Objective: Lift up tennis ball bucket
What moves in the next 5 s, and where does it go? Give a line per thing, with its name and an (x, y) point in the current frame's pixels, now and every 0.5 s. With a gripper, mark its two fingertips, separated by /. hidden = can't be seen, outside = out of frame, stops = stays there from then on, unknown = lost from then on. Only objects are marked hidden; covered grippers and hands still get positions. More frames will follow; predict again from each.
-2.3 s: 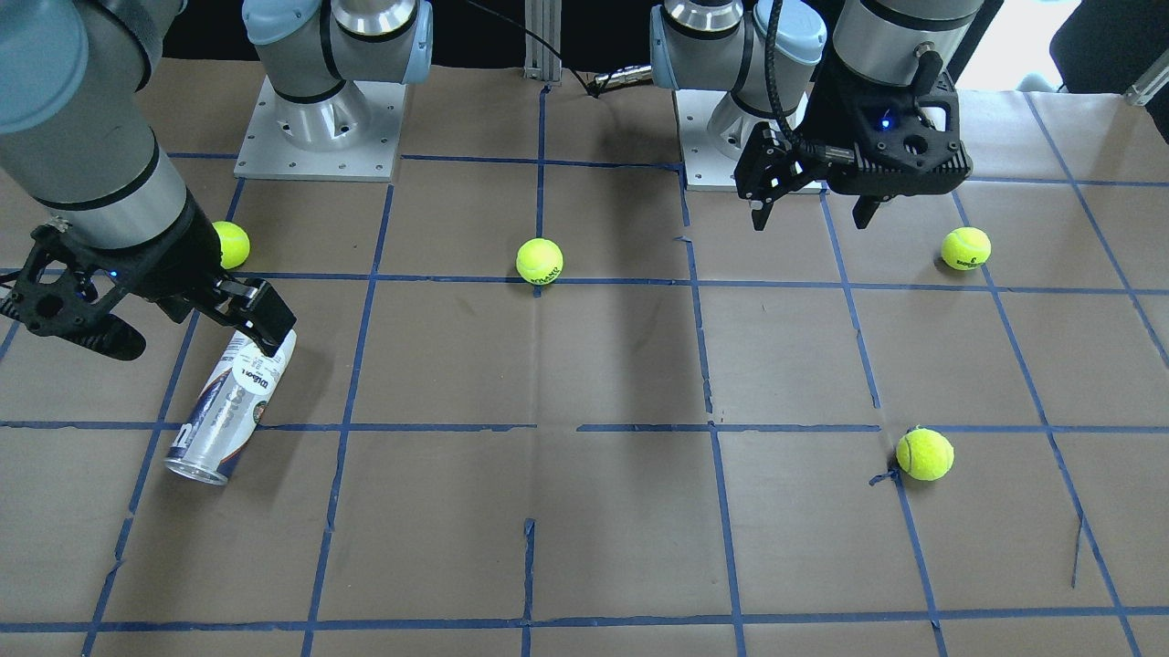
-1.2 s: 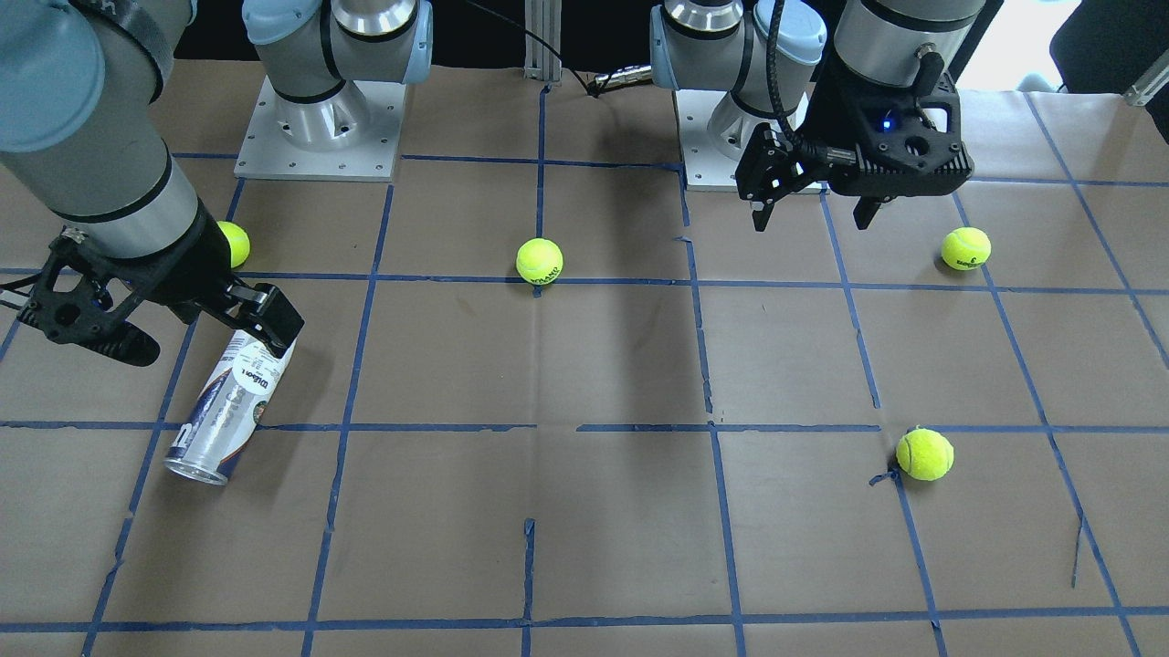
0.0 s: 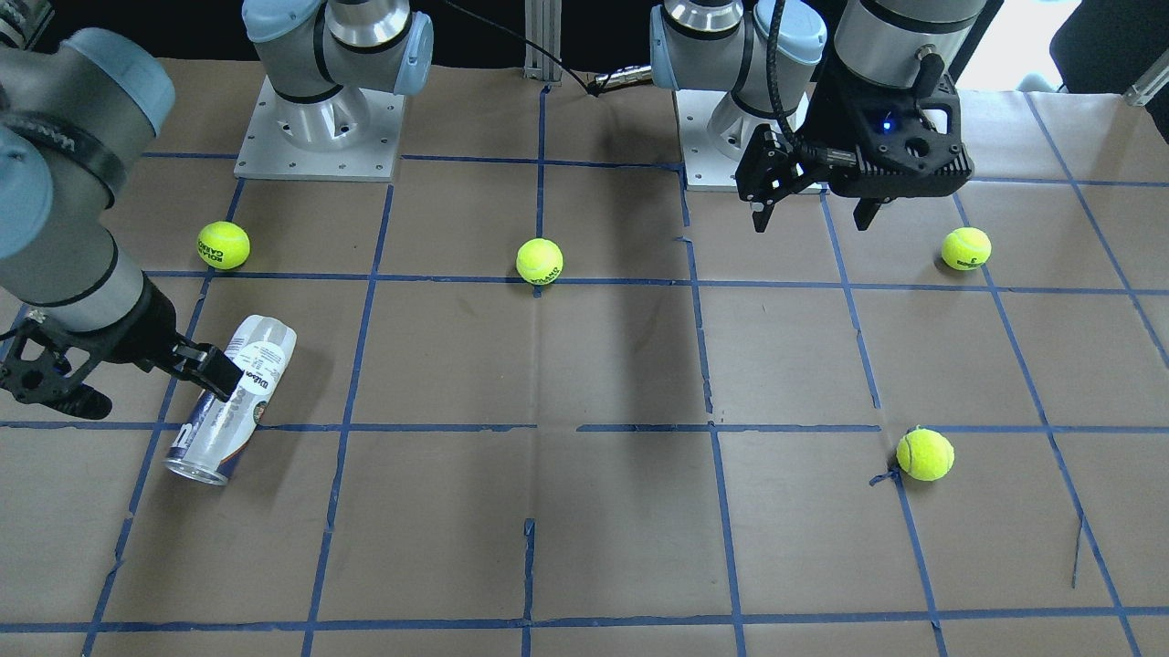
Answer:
clear tennis ball can with white and blue label: (232, 400) (233, 400) (233, 403) (230, 408) (247, 419) (333, 450) (418, 482) (488, 505) (519, 511) (543, 517) (546, 527)
robot's right gripper: (231, 396)/(162, 369) (253, 422)/(190, 399) (260, 434)/(200, 413) (255, 435)/(205, 418) (253, 454)/(197, 445) (386, 464)/(318, 486) (503, 478)/(452, 525) (550, 504)/(520, 553) (578, 495)/(558, 546) (583, 490)/(570, 542) (582, 483)/(566, 548)

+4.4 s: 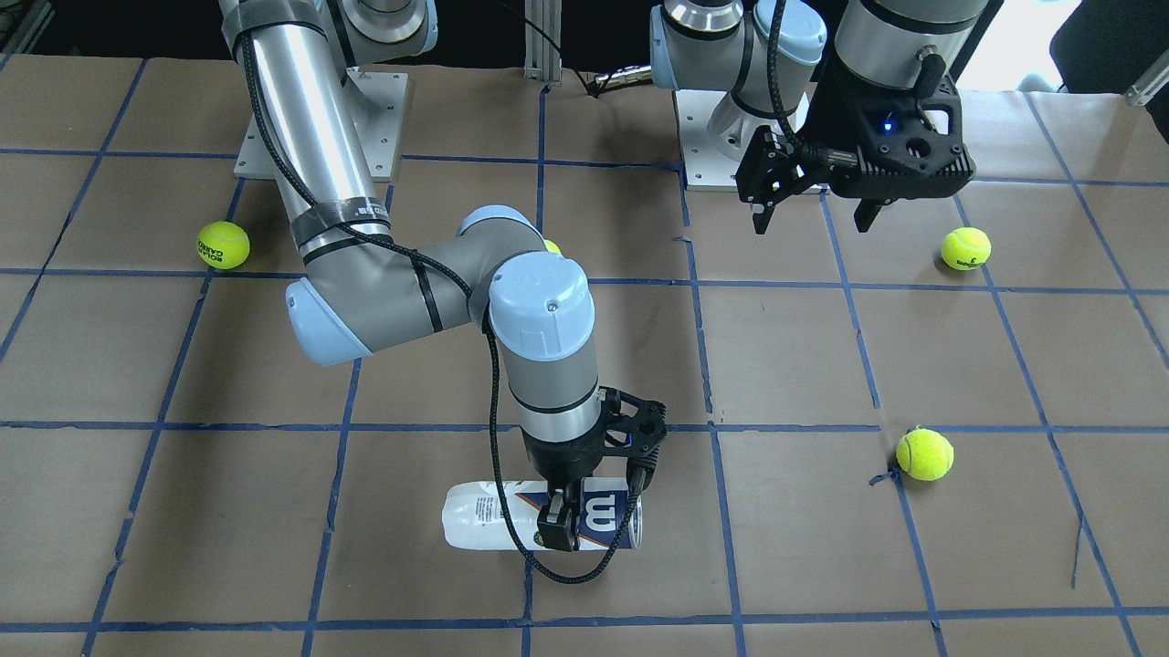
clear tennis ball can with white and blue label: (543, 515) (545, 524) (548, 534) (548, 530) (548, 529) (548, 529) (548, 529) (558, 518) (590, 482) (620, 456) (641, 482)
robot's left gripper: (854, 227)/(761, 229) (854, 227)/(762, 229) (856, 234)/(764, 234) (830, 326)/(745, 321) (768, 488)/(692, 483) (694, 559)/(632, 557) (643, 545)/(591, 544) (609, 525)/(568, 524) (584, 498)/(577, 497) (623, 434)/(619, 433) (630, 466)/(625, 465)
robot's right gripper: (584, 490)/(570, 542) (583, 487)/(568, 549) (580, 480)/(563, 546) (554, 480)/(513, 546) (449, 452)/(364, 497) (372, 403)/(279, 427) (344, 357)/(254, 374) (318, 356)/(228, 369) stops

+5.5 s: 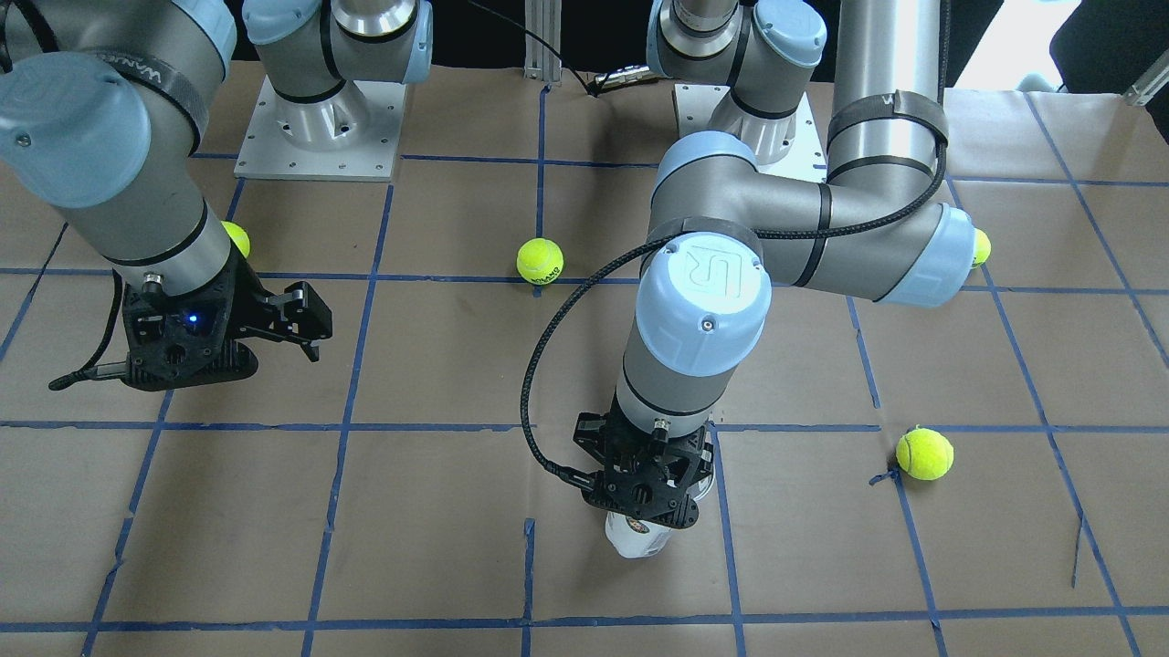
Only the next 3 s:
robot's left gripper: (633, 477)/(628, 476) (642, 484)/(618, 478) (695, 457)/(607, 436) (779, 321)/(682, 305) (801, 258)/(707, 246) (825, 250)/(733, 247) (826, 250)/(734, 248)
robot's right gripper: (314, 355)/(225, 367) (315, 355)/(226, 367) (318, 355)/(230, 368) (322, 356)/(234, 367) (325, 362)/(238, 364) (317, 362)/(230, 363) (315, 345)/(229, 338)

